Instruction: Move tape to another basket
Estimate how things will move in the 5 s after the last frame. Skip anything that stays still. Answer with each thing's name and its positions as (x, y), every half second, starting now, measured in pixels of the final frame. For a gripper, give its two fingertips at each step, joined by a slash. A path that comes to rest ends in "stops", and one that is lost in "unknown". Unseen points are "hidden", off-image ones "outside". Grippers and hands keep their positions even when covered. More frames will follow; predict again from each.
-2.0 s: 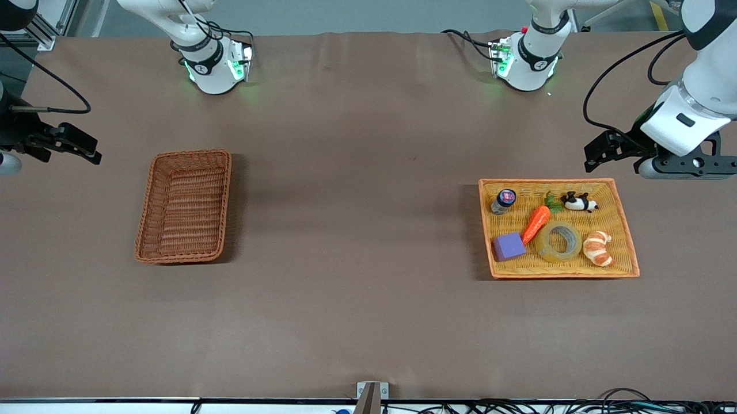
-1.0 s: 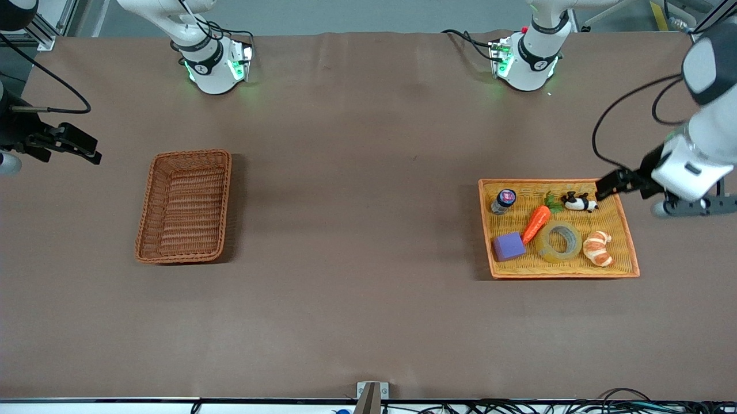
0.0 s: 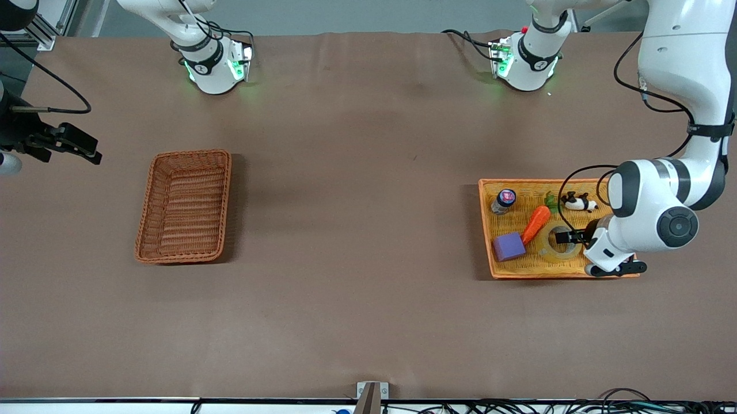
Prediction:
yellowish tape roll: (558, 241) (558, 241) (533, 234) (503, 224) (473, 215) (402, 205) (327, 196) (330, 202) stops
robot's left gripper: (560, 238)/(592, 235) (556, 239)/(584, 236) (565, 239)/(573, 238) (580, 238)/(588, 238) (497, 215)/(505, 215) (404, 195)/(413, 194) (339, 195)/(347, 196) (340, 202)/(348, 202) (337, 201)/(345, 201) (333, 211)/(354, 212) (368, 189)/(400, 190)
robot's right gripper: (51, 158)/(98, 160) (51, 158)/(98, 160) (52, 158)/(98, 160) (52, 158)/(99, 160) (52, 158)/(98, 160) (52, 160)/(98, 162) (53, 160)/(99, 163) (61, 167)/(106, 169) (63, 168)/(108, 170) (92, 182)/(135, 181) (211, 201)/(248, 201)

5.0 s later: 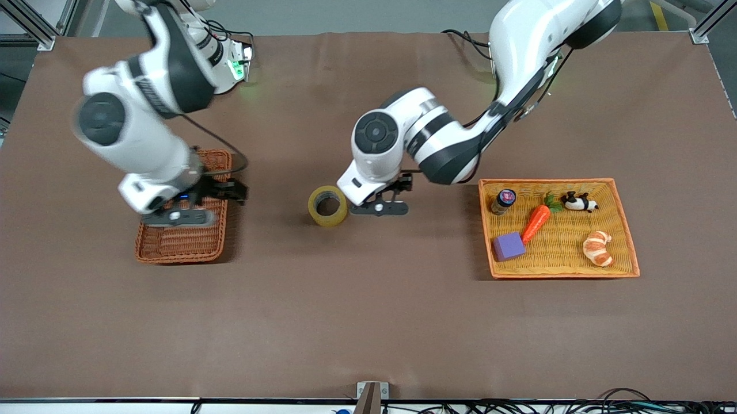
yellowish tape roll: (328, 206) (328, 206) (328, 206) (328, 206) (328, 206) (326, 207) (296, 217) (232, 213) (187, 209) (187, 200) (194, 196)
robot's left gripper: (366, 190)/(397, 190) (433, 200)/(473, 202) (515, 196)/(559, 198) (548, 197)/(589, 196) (581, 178)/(626, 180) (629, 159)/(676, 159) (625, 165)/(672, 166) (621, 172)/(669, 173) (615, 172)/(663, 174) (612, 176)/(660, 179) (611, 177)/(659, 179)
robot's right gripper: (205, 202)/(243, 201) (257, 198)/(291, 200) (290, 205)/(321, 203) (294, 209)/(323, 206) (298, 212)/(324, 209) (308, 212)/(314, 211) (275, 223)/(282, 223) (205, 217)/(213, 217) (156, 214)/(164, 213) (167, 202)/(174, 201) (172, 197)/(183, 197)

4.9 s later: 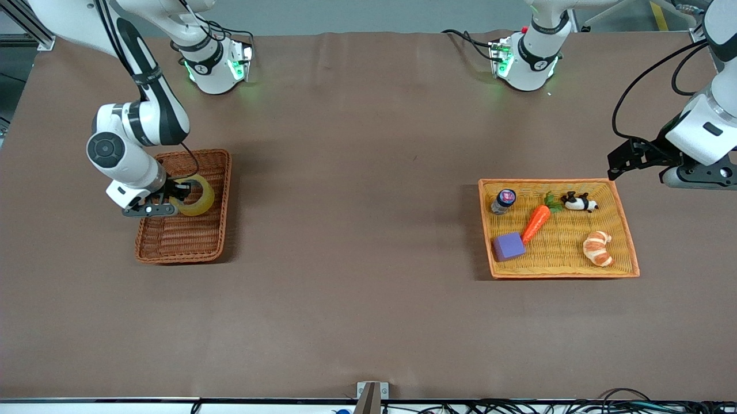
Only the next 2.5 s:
robot's right gripper: (173, 198)/(180, 197) (159, 201)/(188, 200) (113, 195)/(149, 197) (49, 157)/(93, 161) (23, 134)/(71, 138) (23, 137)/(71, 139)

